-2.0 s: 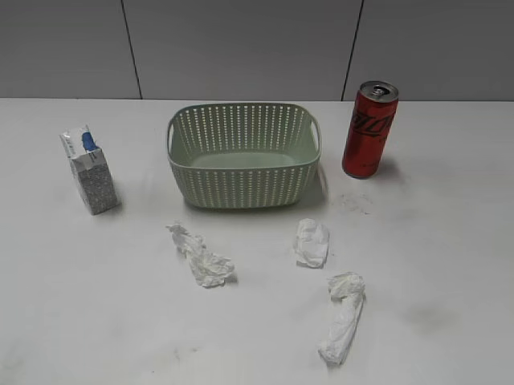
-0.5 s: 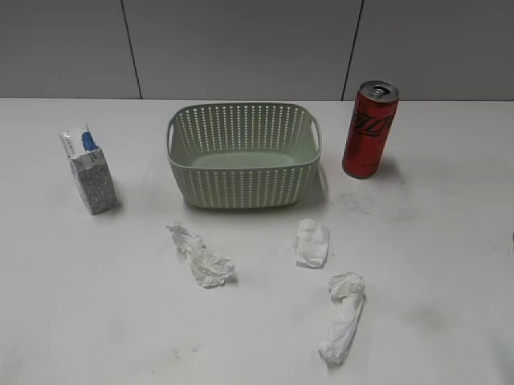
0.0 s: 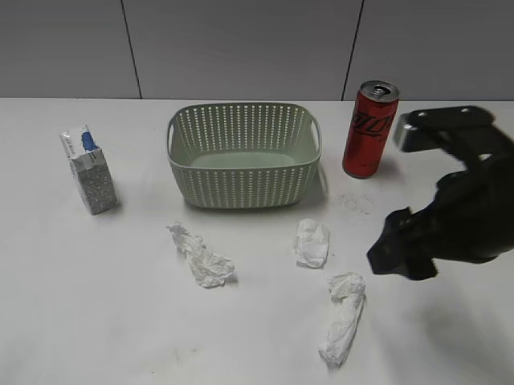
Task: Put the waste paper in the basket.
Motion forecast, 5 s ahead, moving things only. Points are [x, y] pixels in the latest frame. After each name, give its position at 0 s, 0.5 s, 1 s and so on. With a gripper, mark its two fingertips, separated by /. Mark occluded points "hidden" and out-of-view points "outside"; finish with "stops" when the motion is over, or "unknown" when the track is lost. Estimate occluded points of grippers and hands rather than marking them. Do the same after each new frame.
long twisted white tissue: [343, 318] [343, 318] [351, 321] [345, 267] [290, 185] [236, 107] [238, 110] [260, 114] [271, 121] [257, 139] [267, 153]
robot's right gripper: [385, 258]/[432, 247] [327, 297]/[368, 282] [338, 307]/[355, 300] [341, 251]/[343, 250] [279, 15]/[280, 15] [227, 63]/[229, 63] [215, 107]/[250, 84] [232, 96]/[270, 76] [242, 108]/[279, 96] [227, 129]/[266, 125] [220, 112]/[257, 109]

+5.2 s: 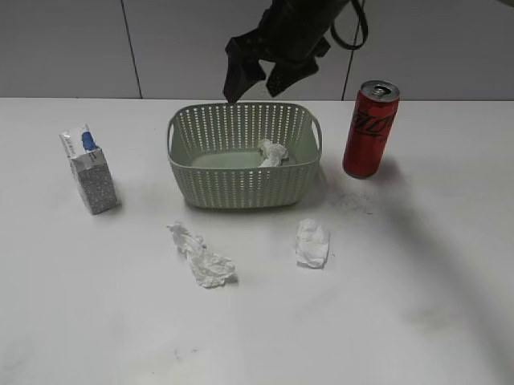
crumpled white tissue: [202, 257] [202, 257] [202, 257] [202, 257] [202, 257] [202, 257] [202, 257] [200, 258] [196, 261] [187, 249] [195, 152]
robot's left gripper: outside outside outside outside [62, 163]/[102, 181] [135, 233]/[176, 242] [156, 242]/[198, 247] [181, 249]/[220, 256] [180, 265]/[213, 271] [189, 265]/[192, 266] [183, 170]/[186, 171]
robot's right gripper: [227, 97]/[264, 94] [354, 24]/[395, 21] [511, 52]/outside outside outside outside stops

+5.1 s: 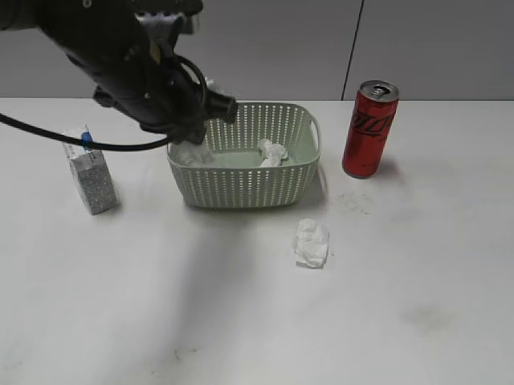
crumpled white tissue: [198, 128] [261, 50] [302, 123] [280, 141] [271, 149] stops
robot's left gripper: [195, 143]/[197, 144] [262, 60]/[264, 61] [241, 97]/[280, 114] [168, 52]/[217, 68] [7, 15]/[62, 27] outside outside outside stops
robot's right gripper: outside outside outside outside outside outside [465, 151]/outside [323, 217]/[366, 201] [295, 224]/[332, 206] [293, 250]/[329, 232] [300, 255]/[325, 242]

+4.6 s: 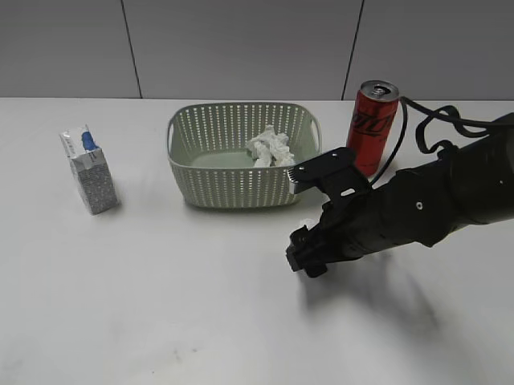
small folded white tissue: [312, 243] [312, 239] [311, 174] [310, 110] [309, 46] [265, 112] [230, 164] [227, 168] stops
robot's right gripper: [294, 256]/[329, 238] [304, 259]/[326, 248] [319, 266]/[321, 265] [329, 238]/[329, 238] [309, 78]/[309, 78] [251, 82]/[251, 82] [227, 135]/[264, 110] [243, 118]/[282, 94] [331, 48]/[374, 40] [446, 81]/[492, 78] [506, 98]/outside

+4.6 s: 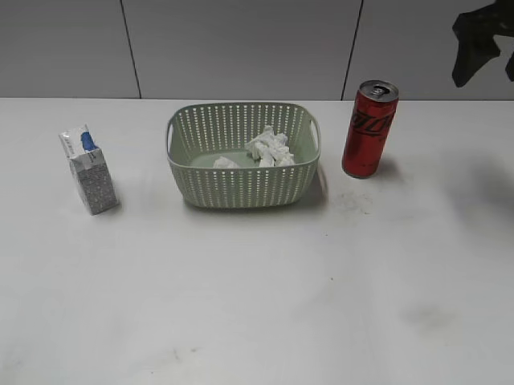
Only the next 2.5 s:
robot's right gripper: [453, 79]/[499, 76] [512, 109]/outside outside outside outside outside

